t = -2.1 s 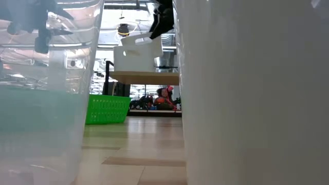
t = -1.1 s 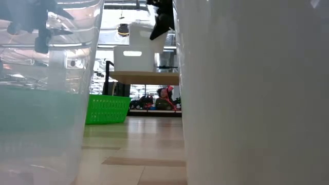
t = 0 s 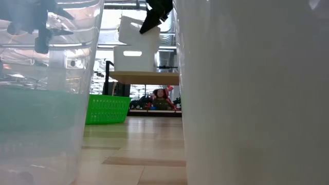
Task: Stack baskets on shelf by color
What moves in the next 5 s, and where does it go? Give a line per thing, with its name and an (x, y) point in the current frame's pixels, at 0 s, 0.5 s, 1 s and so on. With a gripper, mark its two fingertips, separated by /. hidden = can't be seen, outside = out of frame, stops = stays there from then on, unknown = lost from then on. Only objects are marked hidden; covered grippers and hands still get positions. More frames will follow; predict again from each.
white plastic basket: (139, 34) (139, 35) (139, 37) (140, 40) (140, 43) (138, 49) (137, 53) stops
robot's right gripper: (140, 32)/(140, 32) (140, 33)/(140, 33) (139, 33)/(140, 33) (140, 34)/(141, 34) (143, 43)/(143, 43) (139, 37)/(140, 38) (165, 27)/(170, 30) (190, 32)/(195, 36) (219, 25)/(225, 30) (234, 39)/(243, 46) (228, 36)/(235, 45)

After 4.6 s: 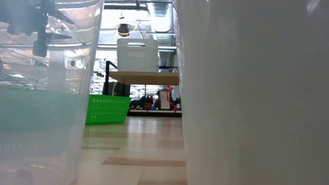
robot's right gripper: (235, 40)/(244, 48) (226, 35)/(234, 45) (229, 30)/(236, 42) (238, 22)/(242, 36) (240, 13)/(242, 30) (240, 13)/(241, 30) (243, 1)/(242, 22) outside/(235, 14) (242, 3)/(236, 34) (255, 27)/(243, 58) (260, 32)/(245, 62)

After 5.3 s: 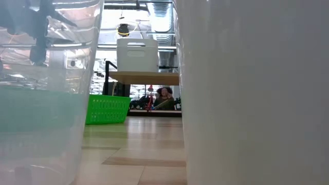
white plastic basket: (255, 92) (253, 90) (224, 46) (192, 7) hidden hidden (148, 21) (148, 23) (147, 26) (147, 30) (143, 36)
robot's left gripper: (78, 42)/(80, 28) (78, 43)/(80, 30) (78, 43)/(80, 29) (78, 43)/(80, 30) (78, 45)/(80, 31) (77, 48)/(80, 35) stops
robot's right gripper: (267, 63)/(249, 86) (273, 123)/(267, 125) (215, 82)/(215, 82) (171, 5)/(172, 5) outside (151, 24)/(151, 24) (154, 33)/(154, 33) (156, 38)/(156, 39) (156, 39)/(157, 41) (155, 38)/(158, 42) (154, 37)/(159, 42)

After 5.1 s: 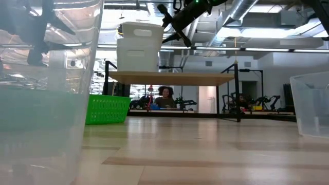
white plastic basket: (137, 53) (137, 53) (137, 53) (137, 53) (137, 53) (138, 53) (143, 54) (147, 54) (146, 54) (141, 52) (141, 52)
white plastic basket: (138, 59) (138, 59) (138, 59) (138, 59) (138, 59) (138, 59) (143, 60) (147, 60) (146, 60) (141, 58) (141, 58)
white plastic basket: (142, 38) (138, 45) (138, 48) (138, 50) (138, 51) (138, 51) (143, 52) (148, 53) (146, 52) (141, 48) (141, 48)
robot's right gripper: (154, 36)/(159, 42) (153, 35)/(159, 43) (151, 34)/(158, 42) (157, 18)/(162, 27) (149, 14)/(152, 21) (147, 32)/(150, 37) (148, 27)/(151, 33) (152, 31)/(155, 35) (155, 39)/(158, 43) (153, 13)/(156, 18) (145, 20)/(148, 24)

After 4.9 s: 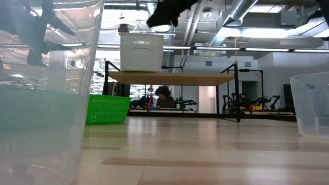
white plastic basket: (141, 52) (141, 52) (141, 52) (142, 52) (144, 53) (146, 54) (147, 54) (147, 54) (143, 54) (138, 54) (133, 54)
white plastic basket: (141, 58) (141, 58) (141, 58) (142, 58) (144, 59) (147, 60) (148, 59) (148, 59) (144, 59) (139, 60) (133, 60)
white plastic basket: (141, 48) (141, 48) (141, 48) (142, 49) (143, 44) (145, 39) (147, 40) (146, 47) (141, 47) (137, 48) (132, 48)
robot's right gripper: (145, 22)/(148, 26) (145, 25)/(148, 29) (149, 30)/(151, 34) (153, 34)/(154, 37) (154, 36)/(154, 36) (151, 18)/(151, 18) (155, 22)/(156, 24) (167, 24)/(169, 25) (173, 67)/(174, 67) (164, 64)/(165, 64) (158, 59)/(159, 59)

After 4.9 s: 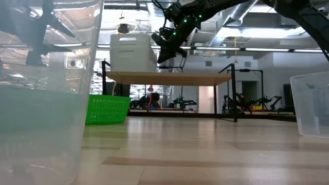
clear plastic basket: (314, 104) (314, 104) (314, 104) (314, 104) (314, 104) (314, 104) (313, 104) (282, 84) (232, 49) (189, 28) (178, 52)
robot's left gripper: (76, 50)/(79, 38) (76, 50)/(79, 38) (79, 38)/(81, 22) (76, 23)/(76, 6) outside outside outside outside outside outside outside
robot's right gripper: (157, 61)/(157, 61) (186, 25)/(187, 27) outside outside/(251, 3) (273, 12)/(290, 17) outside outside (309, 48)/(309, 48) outside (192, 29)/(192, 29) (181, 53)/(181, 53)

